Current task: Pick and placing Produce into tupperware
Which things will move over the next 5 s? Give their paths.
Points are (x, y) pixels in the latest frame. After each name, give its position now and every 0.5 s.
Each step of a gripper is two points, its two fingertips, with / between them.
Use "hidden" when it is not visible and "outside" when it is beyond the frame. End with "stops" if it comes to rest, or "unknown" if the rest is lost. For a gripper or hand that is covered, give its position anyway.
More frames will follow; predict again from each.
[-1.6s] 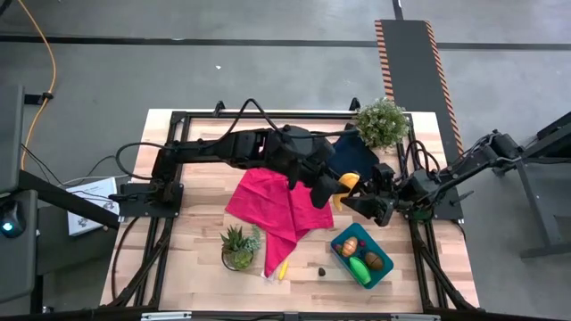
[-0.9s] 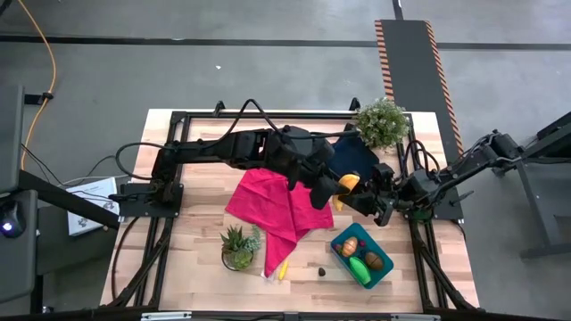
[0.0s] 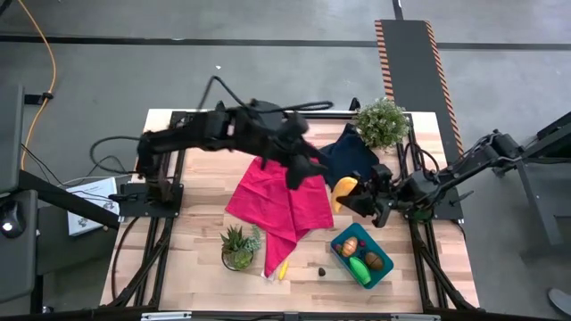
yellow banana: (342, 193) (350, 198) (359, 204) (365, 209) (359, 230) (353, 244) stops
robot's left gripper: (324, 158)/(330, 172) (260, 142)/(266, 154) (209, 141)/(216, 152) (200, 154)/(206, 161) (197, 163)/(203, 169) (205, 175)/(209, 182) (213, 191)/(215, 199) (214, 193)/(216, 201) stops
robot's right gripper: (336, 199)/(332, 192) (353, 192)/(350, 187) (356, 208)/(354, 203) (363, 215)/(363, 209) (358, 233)/(361, 227) (355, 253)/(361, 248) (356, 255)/(363, 251) stops

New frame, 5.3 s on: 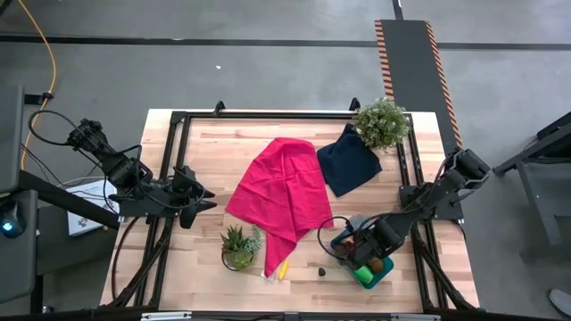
robot's left gripper: (215, 196)/(217, 205) (216, 198)/(217, 206) (220, 204)/(219, 212) (220, 205)/(219, 212) (222, 204)/(222, 211) (224, 208)/(224, 215) (223, 210)/(223, 217) stops
robot's right gripper: (350, 253)/(361, 249) (321, 243)/(329, 237) (306, 253)/(311, 245) (325, 265)/(329, 256) (333, 263)/(336, 252) (324, 269)/(329, 259) (320, 274)/(326, 265) (327, 278)/(326, 266) (330, 281)/(323, 272) (328, 279)/(322, 269) (325, 276)/(319, 267)

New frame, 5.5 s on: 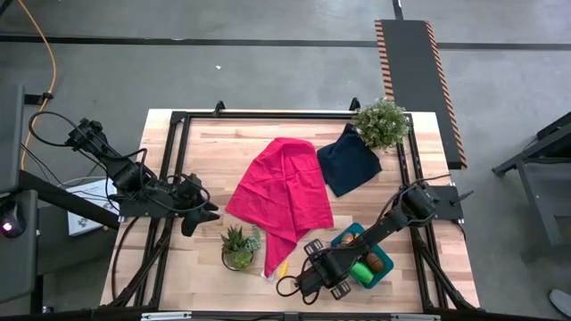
robot's right gripper: (327, 276)/(321, 267) (325, 277)/(319, 268) (325, 278)/(320, 269) (325, 276)/(321, 270) (325, 276)/(322, 269) (316, 273)/(313, 266) (311, 262)/(309, 254) (320, 249)/(319, 240) (352, 228)/(353, 220) (368, 243)/(369, 236) (362, 251)/(364, 244)

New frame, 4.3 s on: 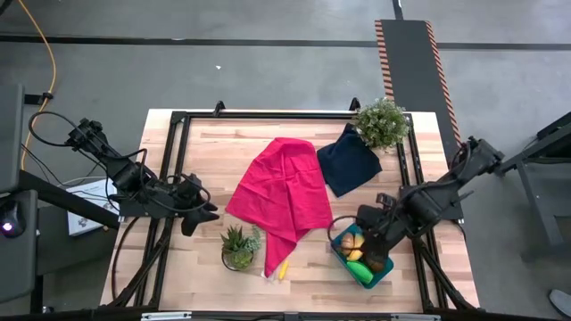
robot's left gripper: (217, 210)/(219, 217) (218, 207)/(220, 214) (218, 207)/(220, 214) (217, 207)/(219, 214) (217, 206)/(219, 214) (217, 207)/(219, 214) (216, 199)/(215, 208) (217, 197)/(214, 209) (229, 205)/(229, 218) (253, 224)/(259, 234) (263, 241)/(271, 248)
robot's right gripper: (366, 236)/(367, 228) (363, 250)/(364, 243) (362, 255)/(363, 248) (364, 258)/(366, 252) (365, 261)/(367, 254) (366, 264)/(367, 255) (349, 260)/(351, 250) (327, 240)/(331, 232) (331, 212)/(338, 205) (367, 192)/(373, 183) (375, 204)/(379, 196)

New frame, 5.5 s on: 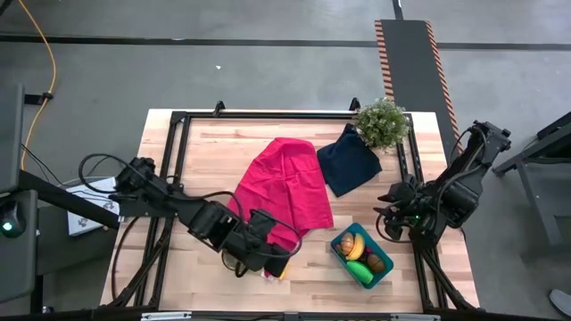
robot's left gripper: (274, 250)/(283, 255) (277, 249)/(287, 255) (276, 253)/(285, 259) (276, 259)/(285, 265) (280, 264)/(289, 270) stops

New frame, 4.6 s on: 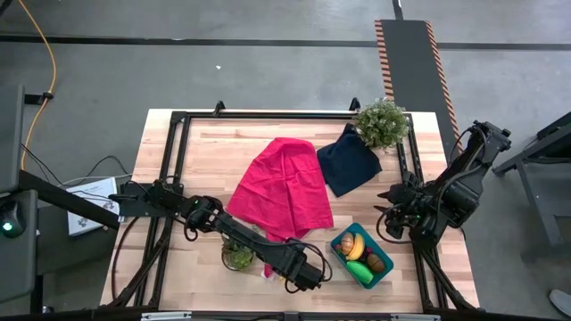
yellow baby corn: hidden hidden hidden hidden hidden hidden hidden (314, 236) (335, 233) (348, 236) (354, 239)
robot's left gripper: (280, 263)/(288, 270) (280, 266)/(288, 272) (280, 266)/(287, 272) (280, 267)/(287, 272) (285, 271)/(287, 272) (292, 269)/(294, 271) (300, 257)/(301, 258) (311, 239)/(313, 241) (334, 231)/(336, 233) (348, 237)/(349, 240) (356, 241)/(357, 244)
robot's right gripper: (375, 206)/(378, 196) (375, 206)/(378, 196) (374, 206)/(378, 196) (374, 205)/(378, 196) (374, 205)/(378, 196) (374, 205)/(377, 196) (374, 206)/(377, 196) (369, 210)/(372, 201) (358, 225)/(359, 214) (371, 237)/(366, 225) (368, 239)/(362, 226)

